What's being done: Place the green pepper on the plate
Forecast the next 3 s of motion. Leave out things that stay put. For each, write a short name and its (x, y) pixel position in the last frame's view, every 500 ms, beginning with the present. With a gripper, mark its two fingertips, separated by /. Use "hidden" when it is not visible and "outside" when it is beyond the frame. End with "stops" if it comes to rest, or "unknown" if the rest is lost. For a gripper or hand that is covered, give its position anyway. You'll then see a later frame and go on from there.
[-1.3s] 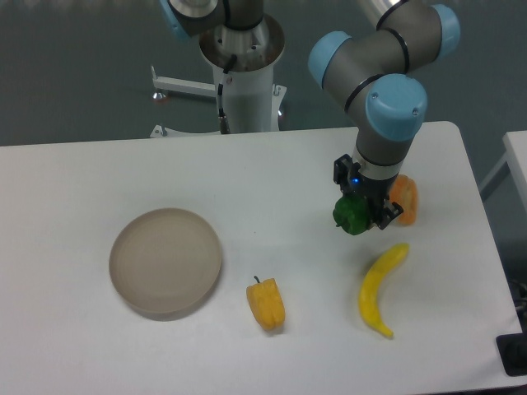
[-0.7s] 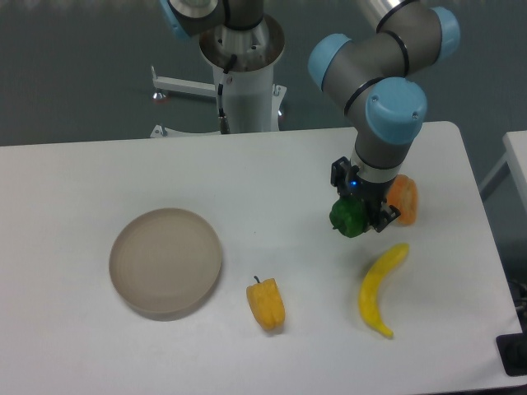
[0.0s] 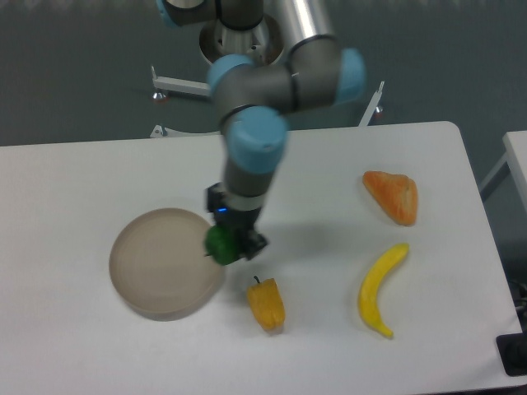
green pepper: (226, 244) (176, 250) (168, 253) stops
gripper: (234, 242)/(234, 241) (169, 252)/(168, 251) (173, 266)/(149, 234) (230, 260)/(200, 230) (327, 246)/(295, 214) (360, 232)/(332, 198) (360, 232)/(332, 199)

